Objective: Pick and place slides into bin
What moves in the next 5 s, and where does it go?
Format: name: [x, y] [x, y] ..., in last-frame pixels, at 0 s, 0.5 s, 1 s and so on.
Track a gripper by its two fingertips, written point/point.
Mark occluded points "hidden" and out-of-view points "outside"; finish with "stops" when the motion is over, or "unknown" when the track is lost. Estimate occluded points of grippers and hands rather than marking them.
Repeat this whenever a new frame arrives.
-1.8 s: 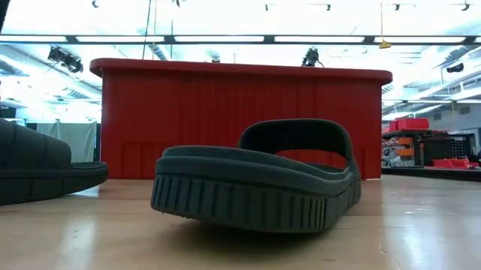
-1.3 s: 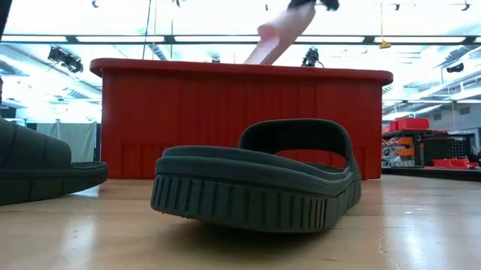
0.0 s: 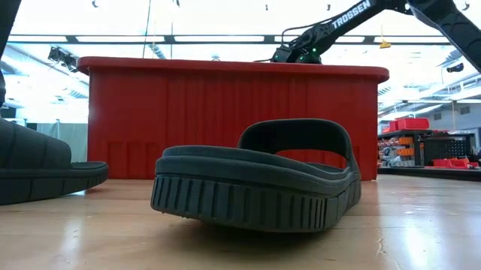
robot's left gripper: outside outside outside [216, 25]/[216, 25] [198, 101]/[208, 103] [196, 128]/[211, 133] [192, 136]/[198, 139] [211, 138]/[211, 138] [199, 137]/[200, 138] [194, 135]/[202, 140] [198, 109]/[205, 110]
robot's right gripper: [267, 119]/[267, 119] [269, 122]/[269, 121] [279, 29]/[279, 38] outside outside outside outside outside outside outside outside

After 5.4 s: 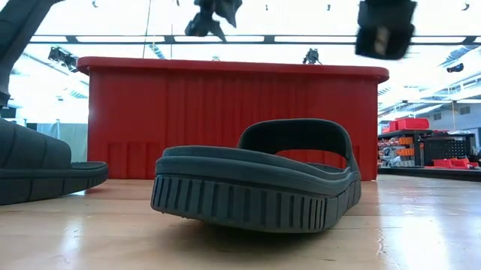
black slide sandal: [39, 167] [39, 167] [39, 167] [39, 167] [39, 167] [69, 123] [144, 20] [192, 6] hidden hidden hidden
robot's left gripper: [223, 45]/[232, 33] outside outside outside outside [9, 161]/[12, 162] outside [218, 8]/[218, 8] [197, 90]/[197, 90] [183, 140]/[183, 141] [179, 122]/[175, 121]
robot's right gripper: outside/[361, 22] [409, 81]/[408, 102] [395, 30]/[390, 56] outside/[436, 34] [451, 0]/[434, 35] [437, 7]/[422, 39] [368, 35]/[366, 58] outside/[324, 25] outside outside outside

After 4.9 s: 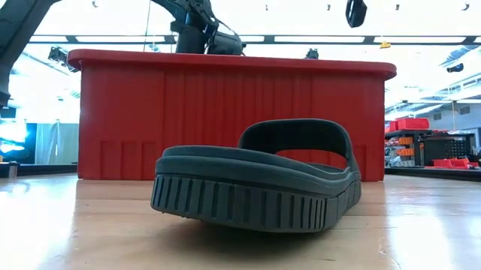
black slide sandal: [259, 178] [259, 178] [247, 180] [235, 182] [233, 173] [270, 123] [307, 73] hidden hidden hidden hidden
robot's left gripper: [176, 130]/[174, 130] [222, 70]/[221, 68] outside outside outside outside outside outside outside outside outside
robot's right gripper: outside outside [320, 59]/[322, 78] [331, 120]/[332, 148] [334, 121]/[332, 149] outside [299, 33]/[299, 33] [291, 111]/[291, 111] [301, 127]/[309, 134] outside outside

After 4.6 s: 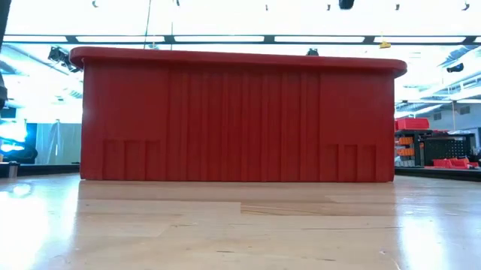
red plastic bin: [238, 116] [238, 116] [238, 116] [238, 116] [243, 115] [248, 115] [252, 114] stops
robot's left gripper: outside outside outside outside [112, 21]/[111, 18] [112, 17]/[110, 14] [83, 29]/[75, 23] [83, 37]/[73, 28] stops

